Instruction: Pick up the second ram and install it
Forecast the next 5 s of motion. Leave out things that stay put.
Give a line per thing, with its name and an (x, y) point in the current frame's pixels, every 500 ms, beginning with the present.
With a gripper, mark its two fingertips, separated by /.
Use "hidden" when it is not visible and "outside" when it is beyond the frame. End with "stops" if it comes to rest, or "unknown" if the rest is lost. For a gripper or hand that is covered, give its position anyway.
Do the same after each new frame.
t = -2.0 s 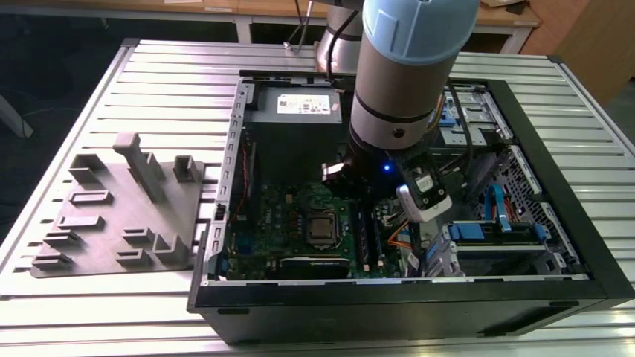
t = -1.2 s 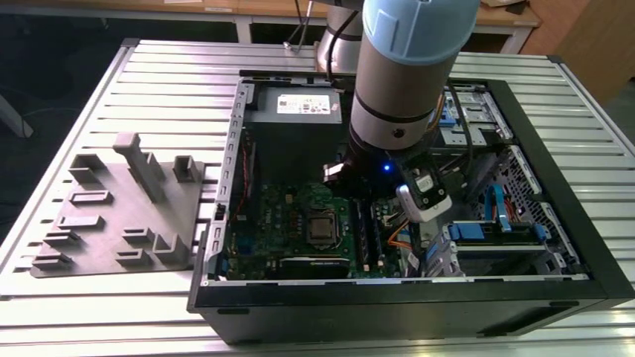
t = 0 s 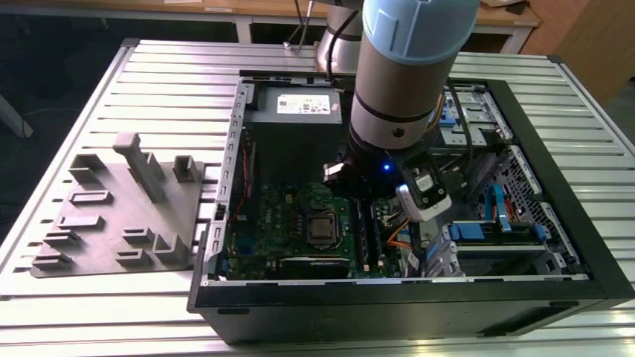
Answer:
gripper: (366, 206)/(366, 206) (366, 203)/(366, 203) (365, 198)/(365, 198) (364, 194)/(364, 194) (364, 191)/(364, 191) (363, 192)/(363, 192) stops

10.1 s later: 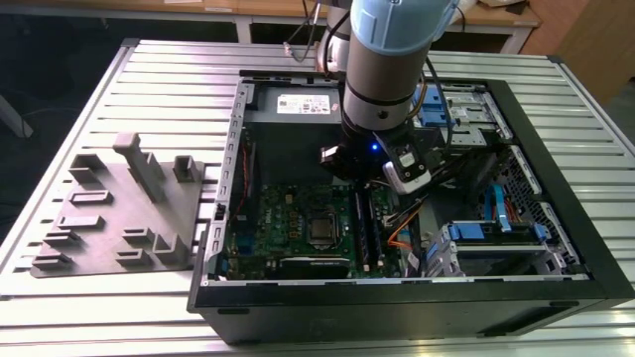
gripper: (359, 188)/(359, 188) (360, 185)/(360, 185) (362, 179)/(362, 179) (363, 175)/(363, 175) (363, 175)/(363, 175) (363, 177)/(363, 177) (363, 180)/(363, 180) (364, 183)/(364, 183) (364, 186)/(364, 186) stops

